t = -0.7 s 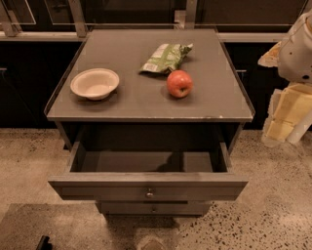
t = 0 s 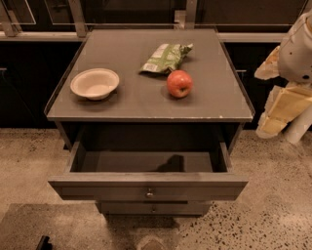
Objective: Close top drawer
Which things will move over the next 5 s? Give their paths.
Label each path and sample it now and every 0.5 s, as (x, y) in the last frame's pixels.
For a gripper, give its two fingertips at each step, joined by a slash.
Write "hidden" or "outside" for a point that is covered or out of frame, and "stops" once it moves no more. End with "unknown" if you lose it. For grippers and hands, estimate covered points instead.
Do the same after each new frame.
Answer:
gray top drawer: (149, 165) (149, 165) (149, 165) (149, 165) (149, 165) (149, 165) (148, 164) (148, 162) (148, 161) (149, 155) (149, 152)
robot gripper with yellow fingers: (255, 75)/(263, 134) (259, 63)/(269, 141) (261, 69)/(271, 157) (246, 122)/(248, 200) (223, 166)/(217, 219) (217, 179)/(213, 200) (213, 185)/(210, 194) (209, 186)/(207, 193) (206, 188)/(205, 192) (199, 180)/(198, 183) (192, 174)/(191, 177)

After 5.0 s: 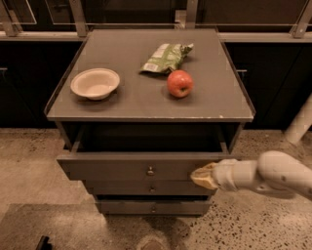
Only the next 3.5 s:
gray top drawer: (149, 152) (149, 148) (149, 147) stops
robot gripper with yellow fingers: (192, 174)/(191, 177) (190, 167)/(189, 170) (191, 167)/(190, 171) (194, 171)/(193, 174) (196, 175)/(195, 178) (195, 176)/(194, 179) (195, 176)/(195, 180) (205, 165)/(189, 195)

